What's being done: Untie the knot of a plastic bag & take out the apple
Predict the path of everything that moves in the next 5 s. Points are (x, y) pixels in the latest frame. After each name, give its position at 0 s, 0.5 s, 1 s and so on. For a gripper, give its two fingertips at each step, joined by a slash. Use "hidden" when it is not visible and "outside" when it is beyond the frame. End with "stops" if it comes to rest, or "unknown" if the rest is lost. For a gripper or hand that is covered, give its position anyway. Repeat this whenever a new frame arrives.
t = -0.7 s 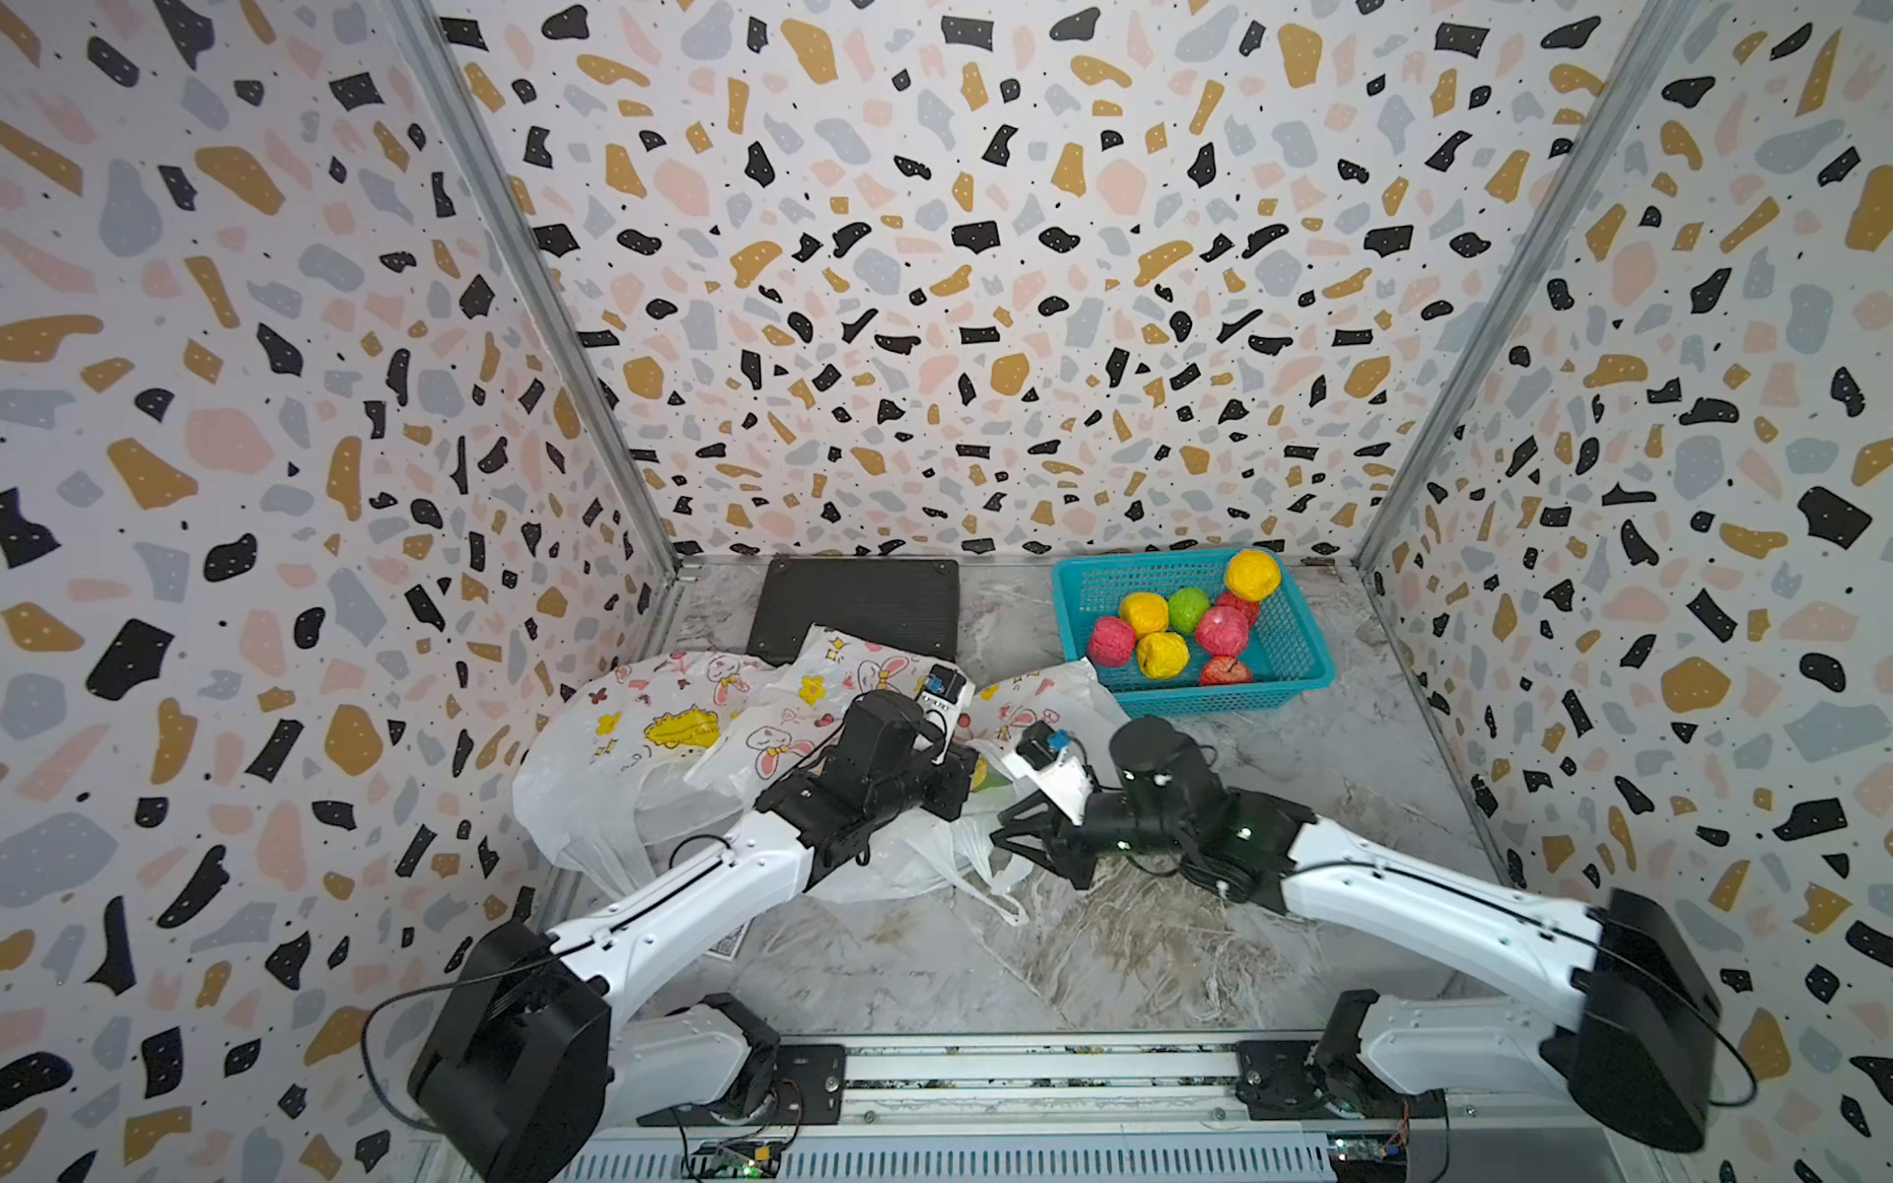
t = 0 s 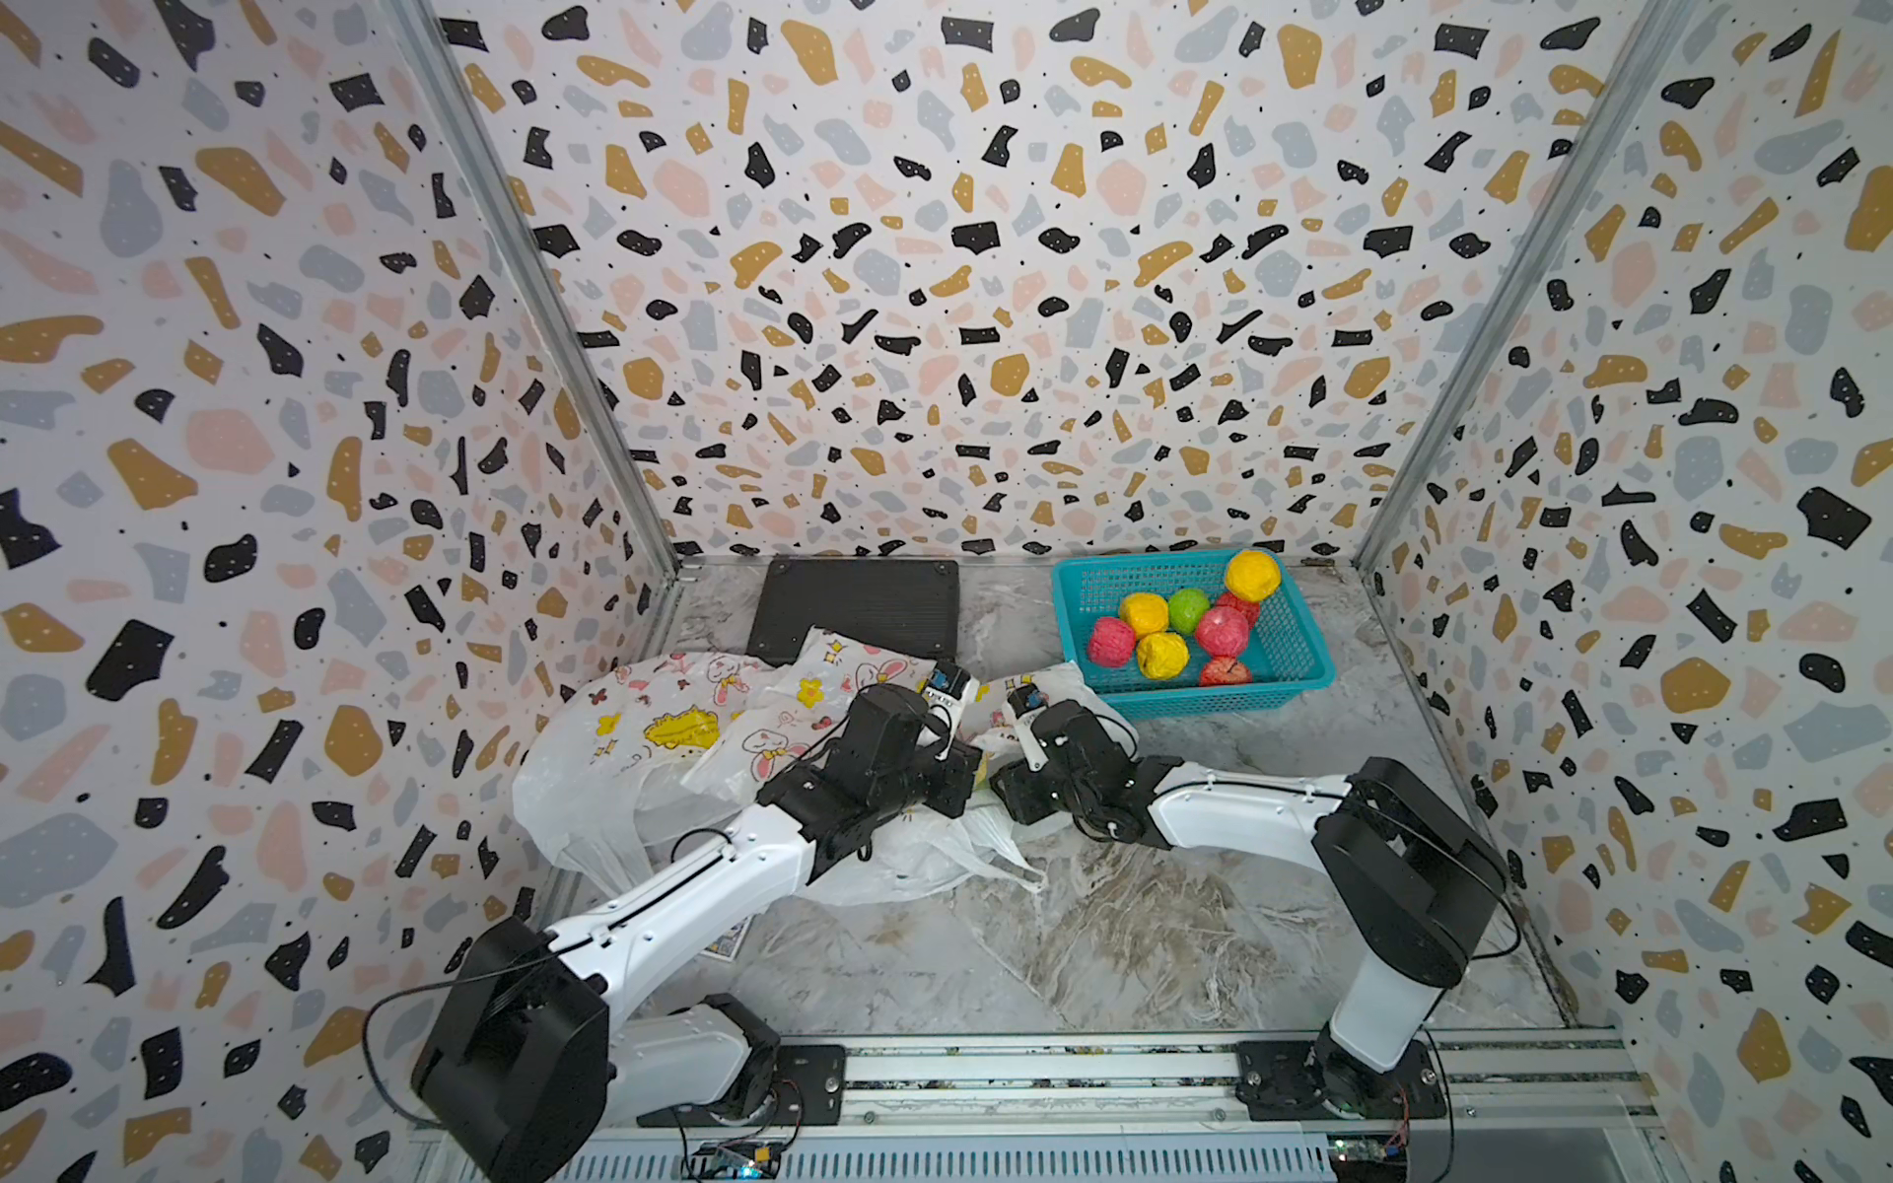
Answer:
green apple: hidden hidden hidden hidden (927, 810) (934, 814) (1046, 717) (1183, 597) (1181, 667) stops
left gripper: (982, 769)/(970, 799) (967, 774)/(957, 806) (955, 777)/(946, 809) (929, 793)/(922, 825) (889, 827)/(883, 856) (873, 823)/(867, 852) (876, 785)/(876, 819) (845, 743)/(879, 772) (692, 749)/(819, 733) (710, 764)/(820, 755) (739, 754)/(823, 745)
right gripper: (991, 793)/(1003, 772) (959, 822)/(973, 798) (937, 839)/(952, 811) (927, 841)/(944, 807) (909, 840)/(933, 804) (915, 839)/(944, 805) (1023, 738)/(1056, 711) (1159, 608)/(1189, 591) (1193, 681)/(1203, 659) (1242, 799)/(1257, 781) (1242, 773)/(1255, 753)

